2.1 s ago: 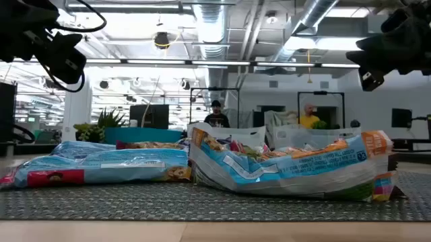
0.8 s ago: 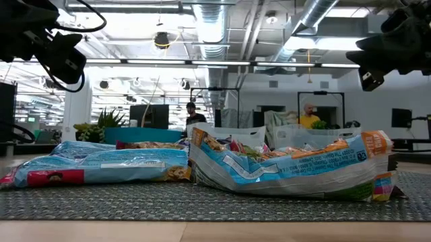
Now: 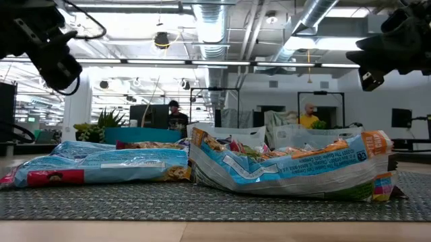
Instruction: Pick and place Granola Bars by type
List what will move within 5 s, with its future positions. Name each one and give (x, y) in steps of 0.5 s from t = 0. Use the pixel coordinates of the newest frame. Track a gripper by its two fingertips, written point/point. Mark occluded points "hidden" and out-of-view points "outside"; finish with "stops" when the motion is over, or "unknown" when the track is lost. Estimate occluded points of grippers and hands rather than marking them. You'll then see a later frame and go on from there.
blue granola bar with red ends: (197, 147) (197, 147) (197, 147) (197, 147) hidden hidden hidden (232, 89) (226, 91) hidden hidden
robot's left gripper: (75, 34)/(57, 9) (104, 50)/(100, 30) (122, 49)/(123, 29) (156, 86)/(164, 76) (173, 114)/(164, 114) (185, 134)/(174, 136) (188, 157)/(183, 160) (232, 104)/(233, 103) (228, 87)/(230, 87) (233, 110)/(238, 108) (225, 87)/(227, 82)
robot's right gripper: (356, 48)/(348, 56) (356, 48)/(348, 56) (350, 27)/(343, 37) outside/(349, 1) (324, 25)/(320, 33) (319, 37)/(315, 44) (319, 33)/(316, 42) (316, 36)/(314, 46) (305, 63)/(309, 66) stops

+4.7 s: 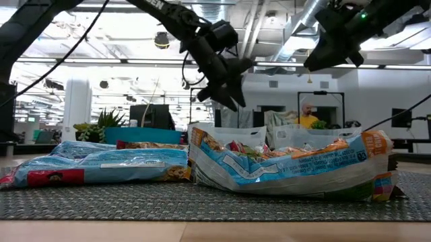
robot's left gripper: (238, 108)/(245, 104) (202, 87)/(199, 83) (206, 126)/(200, 127) (202, 145)/(190, 151) (209, 156)/(201, 162) (217, 145)/(215, 146) (244, 84)/(245, 84) (223, 107)/(227, 106) (238, 80)/(243, 76) (189, 41)/(192, 29) (114, 114)/(122, 108)
robot's right gripper: (305, 67)/(308, 70) (306, 65)/(308, 67) (309, 59)/(309, 63) (310, 57)/(311, 62) (319, 46)/(316, 53) (312, 40)/(309, 48) (298, 54)/(300, 58) (303, 66)/(307, 69) (300, 61)/(302, 64) (306, 51)/(305, 56) (312, 53)/(311, 59)

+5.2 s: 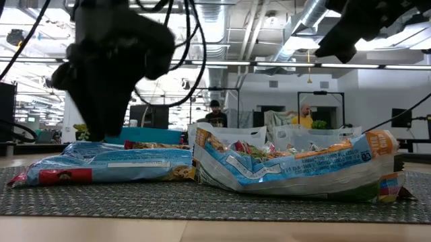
light blue granola bar: (96, 153) (96, 152) (132, 132) (178, 107) (215, 87) hidden hidden hidden hidden hidden hidden
blue granola bar with orange ends: (339, 173) (339, 173) (339, 173) (339, 173) (339, 173) (339, 173) (339, 173) (339, 173) (339, 173) (339, 173) (330, 174)
crumpled blue, white and orange granola bar: (296, 167) (296, 167) (296, 167) (296, 167) (296, 167) (296, 167) (296, 167) (296, 167) (296, 167) (296, 167) (285, 168)
blue and red Quaker granola bar: (113, 167) (113, 167) (113, 167) (113, 167) (113, 167) (113, 167) (113, 167) (113, 167) (113, 167) (113, 167) (100, 167)
robot's left gripper: (98, 141)/(111, 138) (101, 155)/(114, 153) (136, 137)/(136, 137) (213, 68)/(213, 68) (221, 93)/(221, 93) (221, 114)/(227, 112) (248, 56)/(253, 50) outside outside (165, 1)/outside (165, 2)/outside
robot's right gripper: (320, 47)/(316, 54) (333, 39)/(326, 48) (329, 37)/(322, 45) (297, 35)/(297, 38) (297, 61)/(301, 63) (294, 67)/(297, 69) (306, 63)/(308, 67) (334, 97)/(340, 102) (335, 140)/(345, 143) (327, 147)/(347, 151) (313, 158)/(323, 160)

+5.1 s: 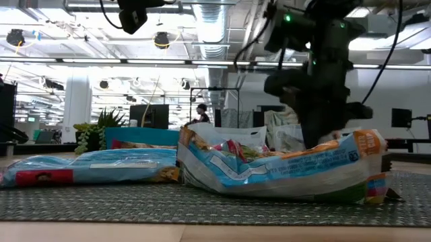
white and orange granola bar: hidden (290, 101) (317, 109) (314, 116) hidden hidden hidden hidden hidden (304, 149) (304, 149)
blue and orange granola bar: (281, 157) (281, 157) (281, 157) (281, 157) (281, 157) (281, 157) (281, 157) (281, 157) (284, 132) (312, 92) (308, 121)
robot's left gripper: (165, 2)/outside outside (200, 37)/(201, 35) (209, 40)/(210, 38) (199, 26)/(200, 24) (169, 31)/(169, 31) (169, 26)/(168, 25) (169, 26)/(168, 26) (181, 16)/(181, 15) (191, 29)/(191, 29) (214, 33)/(215, 32)
robot's right gripper: (308, 152)/(314, 154) (281, 101)/(284, 102) (309, 108)/(311, 108) (309, 115)/(316, 116) (290, 105)/(303, 110) (281, 105)/(297, 114) (268, 144)/(283, 149) (277, 157)/(287, 158) (262, 122)/(264, 122) (307, 91)/(308, 91) (315, 103)/(319, 103)

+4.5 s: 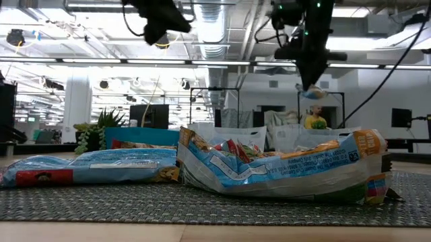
blue and orange granola bar: (312, 92) (308, 121) (305, 145) (305, 145) (305, 145) hidden (305, 145) stops
blue granola bar with orange ends: (328, 174) (328, 174) (328, 174) (328, 174) (327, 173) (317, 153) (286, 94) (294, 90) (314, 111) (310, 141) (310, 141)
robot's left gripper: (191, 29)/(191, 29) (214, 33)/(215, 32) (205, 29)/(205, 28) (181, 38)/(181, 37) (162, 31)/(162, 30) (157, 27)/(157, 26) (171, 8)/(171, 7) (205, 23)/(205, 23) (219, 31)/(219, 31) (212, 34)/(212, 34) (179, 45)/(179, 45)
robot's right gripper: (307, 91)/(308, 91) (315, 103)/(319, 103) (283, 91)/(292, 95) (301, 74)/(315, 87) (277, 138)/(299, 149) (292, 172)/(304, 174) (259, 92)/(261, 93) (288, 90)/(289, 90) (305, 108)/(308, 108) (284, 100)/(290, 102) (276, 56)/(280, 66)

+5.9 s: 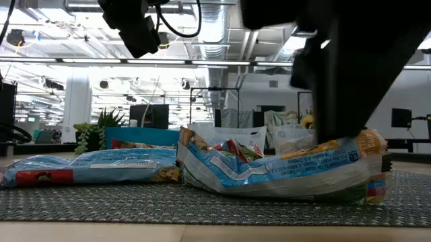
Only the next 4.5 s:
crumpled blue, white and orange granola bar: (283, 169) (249, 129) (215, 89) (259, 76) (313, 98) (317, 125) (319, 141) stops
blue and red Quaker granola bar: (97, 167) (97, 167) (97, 167) (97, 167) (97, 167) (97, 167) (97, 167) (97, 167) (97, 167) (108, 169)
red-trimmed granola bar: hidden hidden (195, 155) (195, 155) (195, 155) (195, 155) (195, 155) (195, 155) (195, 155) (205, 147)
robot's left gripper: (157, 50)/(157, 49) (152, 54)/(151, 53) (165, 23)/(165, 22) outside (187, 18)/(187, 17) (187, 25)/(187, 24) (196, 50)/(196, 49) (211, 117)/(220, 107) (192, 168)/(206, 162) (205, 156)/(206, 155)
robot's right gripper: (333, 138)/(320, 148) (321, 166)/(313, 169) (249, 93)/(250, 93) (271, 75)/(271, 76) (320, 94)/(321, 94) (315, 105)/(320, 104) (279, 59)/(280, 68) (326, 63)/(322, 73) (343, 35)/(331, 48) (335, 27)/(324, 39)

